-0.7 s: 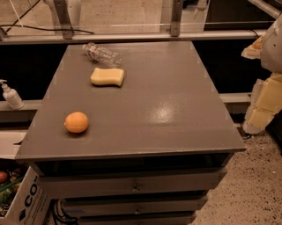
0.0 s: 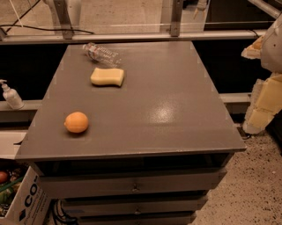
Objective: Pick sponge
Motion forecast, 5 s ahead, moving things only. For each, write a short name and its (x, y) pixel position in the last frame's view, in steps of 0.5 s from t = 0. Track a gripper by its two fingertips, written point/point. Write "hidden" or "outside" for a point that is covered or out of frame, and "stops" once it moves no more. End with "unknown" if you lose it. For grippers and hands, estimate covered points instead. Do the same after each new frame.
robot gripper: (250, 130)/(244, 54) (250, 130)/(244, 54) (232, 135)/(229, 61) (207, 141)/(209, 71) (186, 145)/(193, 80) (173, 139)/(184, 78) (158, 130)/(174, 76) (144, 120)/(163, 73) (130, 109)/(150, 68) (117, 101)/(139, 64) (108, 98)/(131, 63)

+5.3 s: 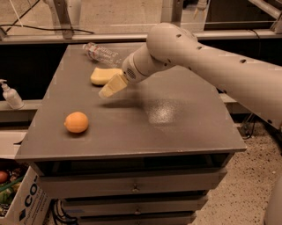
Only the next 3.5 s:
yellow sponge: (107, 77) (107, 77) (107, 77) (107, 77) (104, 78) (101, 79) (99, 80) (95, 68)
robot gripper: (102, 95)/(126, 63) (101, 95)/(124, 64) (101, 96)/(123, 66) (101, 94)/(120, 69) (101, 92)/(116, 73) (102, 90)/(111, 77) (104, 89)/(108, 80) (100, 77)/(105, 68)

